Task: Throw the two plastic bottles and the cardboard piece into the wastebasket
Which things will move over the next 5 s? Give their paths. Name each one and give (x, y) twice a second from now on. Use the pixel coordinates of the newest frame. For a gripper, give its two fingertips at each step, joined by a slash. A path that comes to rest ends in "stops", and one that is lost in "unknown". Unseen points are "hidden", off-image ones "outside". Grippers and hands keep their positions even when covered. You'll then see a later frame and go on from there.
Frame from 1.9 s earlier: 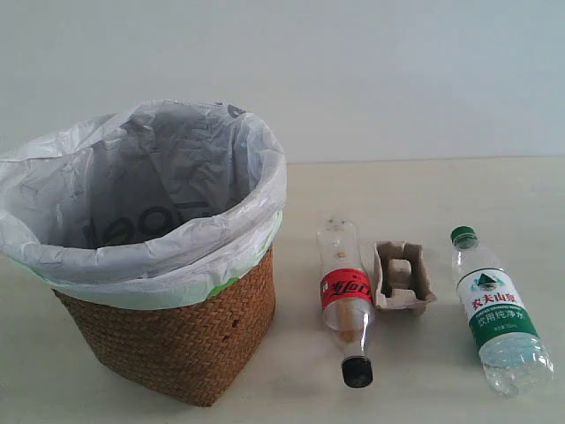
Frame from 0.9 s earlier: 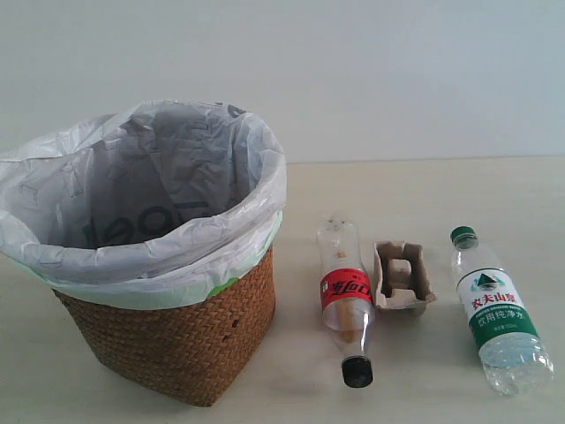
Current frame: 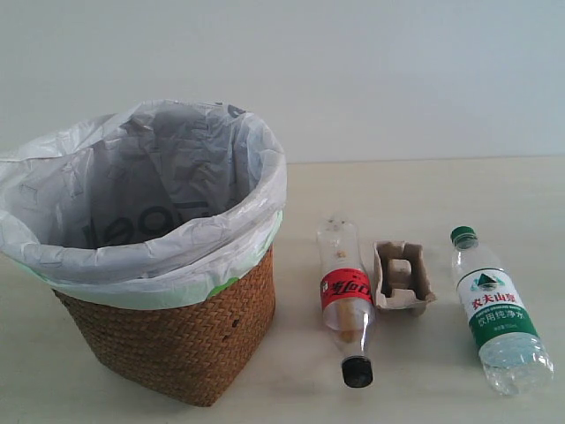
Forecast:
green-label water bottle: (499, 313) (499, 313) (499, 313) (499, 313) (499, 313) (499, 313) (499, 313) (499, 313) (500, 313) (496, 307) (465, 139)
robot's right gripper: outside outside outside (535, 200)/(538, 200) (482, 253)/(539, 246) (474, 298)/(537, 290) (468, 320)/(529, 313) (470, 326)/(529, 318) (471, 335)/(530, 326) (471, 326)/(523, 320) (435, 176)/(486, 176)

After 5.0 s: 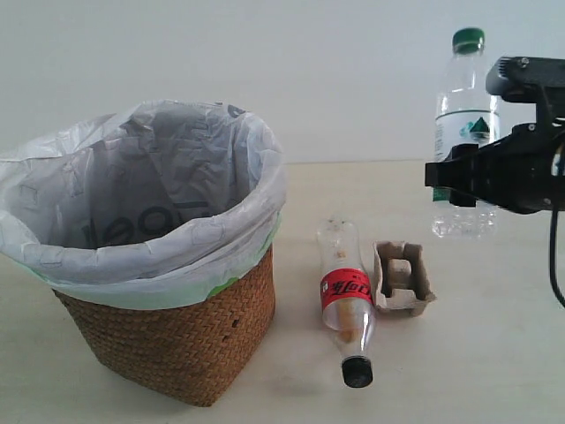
green-label water bottle: (465, 139) (451, 106) (505, 69) (326, 27) (505, 99) (342, 69) (147, 155) (189, 238) stops
robot's right gripper: (435, 176)/(486, 176) (427, 171)/(476, 164) (472, 102)/(529, 100) outside (469, 31)/(522, 38) (392, 107)/(440, 120) outside/(375, 5) (483, 134)/(546, 129) (450, 231)/(518, 233) (387, 252)/(445, 258) (378, 255)/(433, 260)

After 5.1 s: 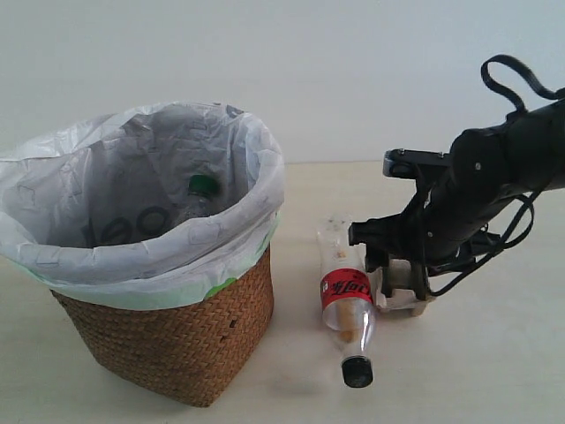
brown cardboard piece: (403, 278) (408, 282) (409, 284) (503, 228) (495, 187) (408, 104) (496, 135) hidden hidden hidden hidden
red-label cola bottle: (346, 299) (327, 299) (315, 299) stops
robot's right gripper: (371, 265)/(426, 269) (374, 282)/(419, 284) (384, 283)/(409, 283) (453, 224)/(483, 226) (528, 192)/(562, 197) (299, 36)/(325, 58) outside outside (310, 7)/(377, 46) (341, 131)/(406, 142) (333, 212)/(383, 216)

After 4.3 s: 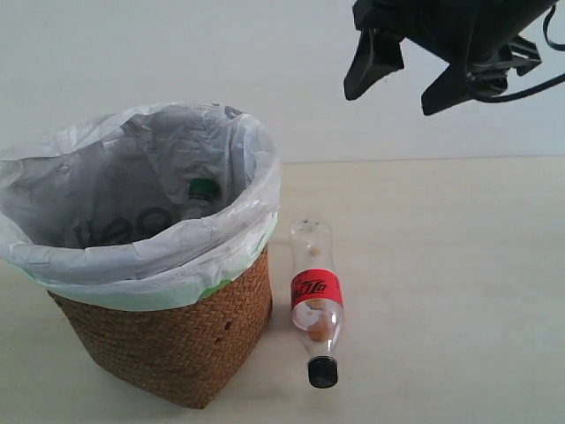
red-label cola bottle: (317, 299) (317, 299) (317, 299) (317, 299) (327, 300) (363, 276) (477, 220) (476, 166) (354, 125) (359, 103) (365, 81)
robot's right gripper: (347, 91)/(415, 106) (337, 188)/(393, 197) (315, 248)/(374, 249) (291, 281)/(349, 282) (304, 299)/(344, 299) (304, 304)/(344, 305) (461, 202)/(513, 199) (523, 197)/outside (289, 16)/(331, 52) outside (328, 55)/(369, 82)

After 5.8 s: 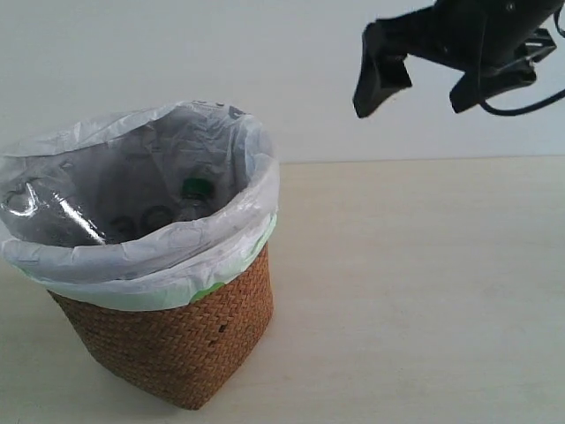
robot's right gripper: (359, 110)/(448, 106) (366, 223)/(430, 221) (370, 200)/(370, 200) (544, 46)/(544, 46) outside outside outside outside outside outside outside

